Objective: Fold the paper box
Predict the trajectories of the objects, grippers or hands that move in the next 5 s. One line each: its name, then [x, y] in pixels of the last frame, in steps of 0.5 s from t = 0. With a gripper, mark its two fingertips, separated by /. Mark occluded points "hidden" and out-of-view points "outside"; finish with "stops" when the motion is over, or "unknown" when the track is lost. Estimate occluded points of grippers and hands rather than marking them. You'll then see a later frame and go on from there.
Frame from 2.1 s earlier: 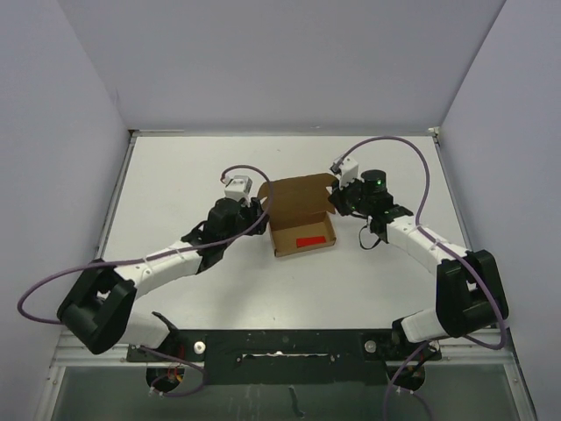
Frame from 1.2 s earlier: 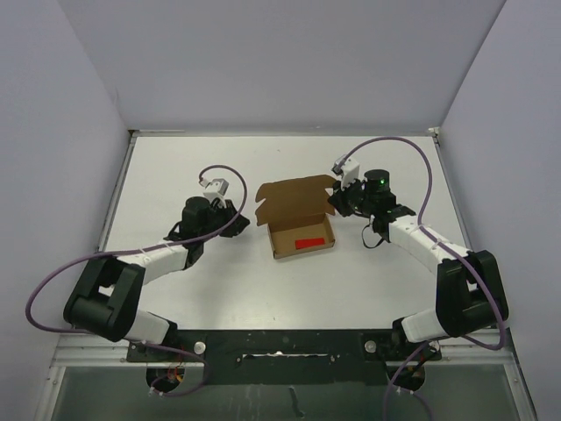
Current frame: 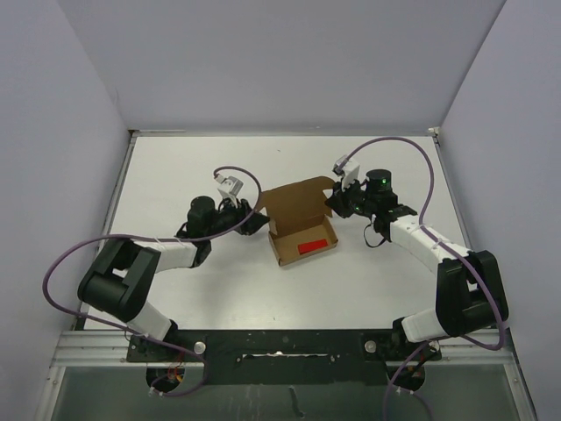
robot's left gripper: [263, 214]/[269, 218] [267, 216]/[272, 221] [269, 218]/[272, 219] [270, 218]/[271, 219] [270, 217]/[272, 219] [266, 221]/[269, 223] [245, 231]/[249, 232] [248, 230]/[255, 232] [250, 229]/[260, 230] [259, 227]/[260, 228] [261, 205]/[263, 205]

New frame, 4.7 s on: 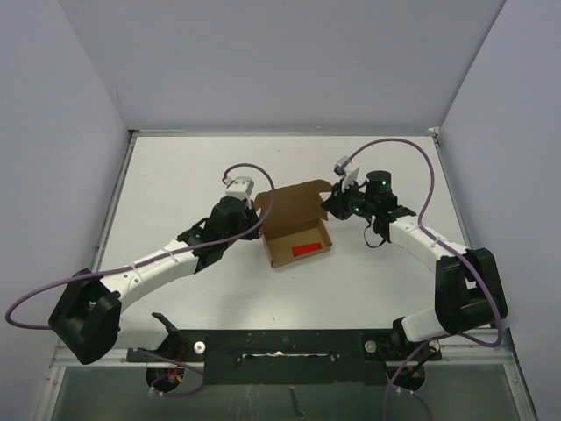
brown cardboard box: [295, 223] [295, 204] [295, 203] [294, 203] [292, 209] [293, 217] [293, 221] [293, 226] [294, 231] [293, 234] [292, 237]
small red block: [307, 249] [309, 229] [306, 227] [303, 226] hidden hidden hidden hidden [301, 239] [301, 242] [301, 244]
robot's left gripper: [260, 221]/[261, 221] [262, 202]/[263, 202] [262, 198]/[263, 198] [264, 201]/[265, 201] [261, 213]/[263, 213] [261, 219]/[263, 220] [260, 223]/[262, 224] [260, 226]/[262, 226] stops
robot's right gripper: [322, 205]/[323, 204] [320, 189]/[321, 188] [319, 187]/[321, 187] [319, 190]/[321, 190] [317, 201]/[318, 200] [317, 208]/[319, 207] [315, 213]/[318, 211] [318, 223]/[323, 219] [324, 228]/[332, 217] [328, 231]/[333, 201] [316, 220]/[317, 206]

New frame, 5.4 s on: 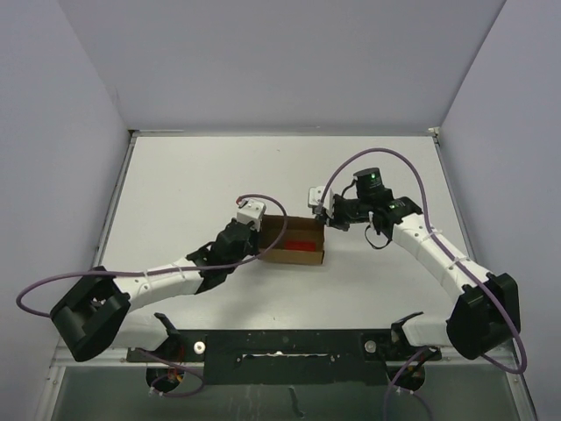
brown cardboard box: [292, 240] [293, 243] [294, 252] [294, 254] [294, 254] [293, 256] stops
robot's left gripper: [260, 230]/[262, 231] [251, 246]/[262, 251] [246, 239]/[258, 243] [247, 240]/[250, 240] [256, 254]/[257, 253] [259, 260]/[262, 259] [246, 254]/[252, 253] [268, 241]/[274, 241] [273, 248]/[279, 248] [274, 249]/[279, 249] [267, 245]/[276, 245]
robot's right gripper: [315, 220]/[316, 218] [315, 226]/[315, 224] [317, 243]/[317, 240] [318, 249]/[317, 247] [318, 250]/[317, 248] [318, 252]/[318, 250] [319, 260]/[318, 257] [319, 263]/[317, 258] [321, 268]/[317, 251] [344, 233]/[345, 232] [336, 245]/[337, 244]

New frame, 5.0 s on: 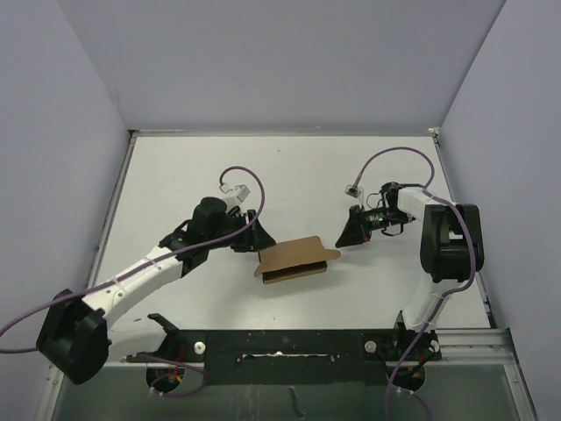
brown cardboard box: [295, 260] [295, 260] [293, 260] [292, 260] [293, 260] [295, 261] [306, 265] [309, 266] [311, 270] stops
robot's left gripper: [264, 241]/[274, 242] [241, 260]/[254, 255] [252, 254]/[263, 249] [257, 260]/[266, 255] [258, 260]/[267, 255] [257, 261]/[266, 257] [254, 262]/[262, 258] [273, 256]/[278, 254] [284, 273]/[288, 272] [285, 272]/[290, 271] [260, 270]/[273, 268]
robot's right gripper: [336, 245]/[336, 244] [327, 253]/[328, 251] [324, 256]/[326, 254] [322, 257]/[325, 254] [322, 257]/[324, 254] [324, 254]/[327, 252] [338, 239]/[342, 235] [329, 235]/[329, 234] [326, 262]/[326, 261] [323, 268]/[323, 265] [334, 251]/[337, 241]

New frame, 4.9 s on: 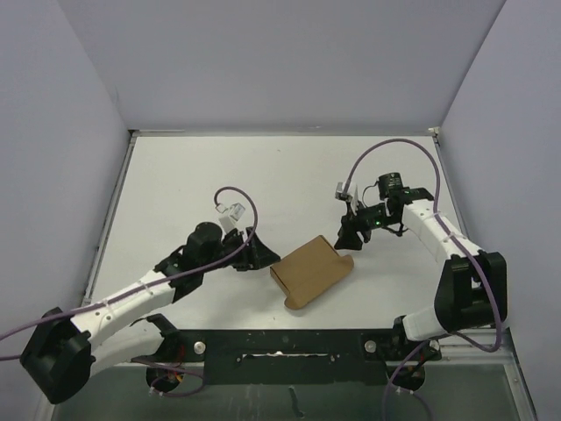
brown cardboard box: [311, 272] [311, 272] [310, 268] [308, 261] [308, 260] [308, 260] [309, 259] [310, 258] [311, 257] [310, 252] [300, 240]
robot's left gripper: [268, 258]/[279, 258] [262, 282]/[275, 277] [270, 274]/[283, 267] [263, 247]/[276, 240] [246, 258]/[264, 253] [259, 270]/[276, 260] [265, 271]/[282, 259] [273, 265]/[286, 252] [283, 260]/[290, 252] [282, 257]/[289, 249] [271, 247]/[276, 237]
robot's right gripper: [334, 247]/[337, 236] [331, 254]/[334, 251] [328, 247]/[330, 245] [339, 233]/[346, 220] [332, 239]/[338, 237] [330, 240]/[333, 241] [332, 240]/[333, 241] [333, 240]/[334, 241] [334, 239]/[335, 241] [339, 230]/[343, 231] [325, 229]/[331, 206]

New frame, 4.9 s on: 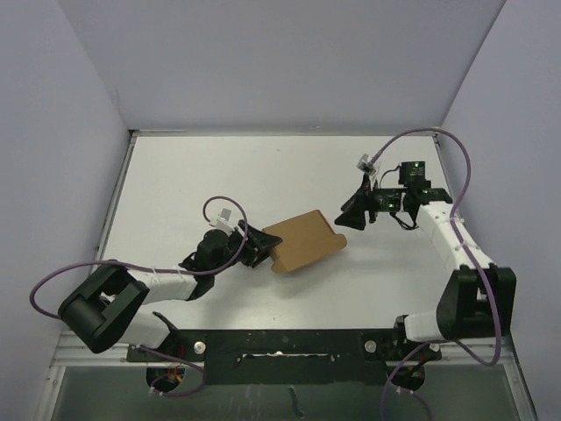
brown cardboard box: [303, 241] [288, 235] [283, 232] [285, 232] [287, 229] [288, 230] [292, 218] [311, 218] [304, 231] [299, 245] [301, 248]
robot's left gripper: [275, 248]/[280, 239] [259, 245]/[263, 232] [261, 244]/[265, 230] [264, 245]/[268, 230] [266, 243]/[269, 226] [263, 245]/[267, 218] [245, 250]/[254, 230] [238, 248]/[255, 241] [239, 251]/[258, 244] [245, 255]/[266, 246] [254, 250]/[276, 242]
robot's right gripper: [334, 221]/[340, 209] [309, 253]/[307, 216] [299, 254]/[296, 220] [293, 250]/[290, 223] [292, 243]/[291, 227] [295, 243]/[294, 227] [304, 232]/[307, 216] [311, 224]/[315, 216] [302, 227]/[305, 229] [296, 238]/[302, 242] [304, 238]/[314, 238]

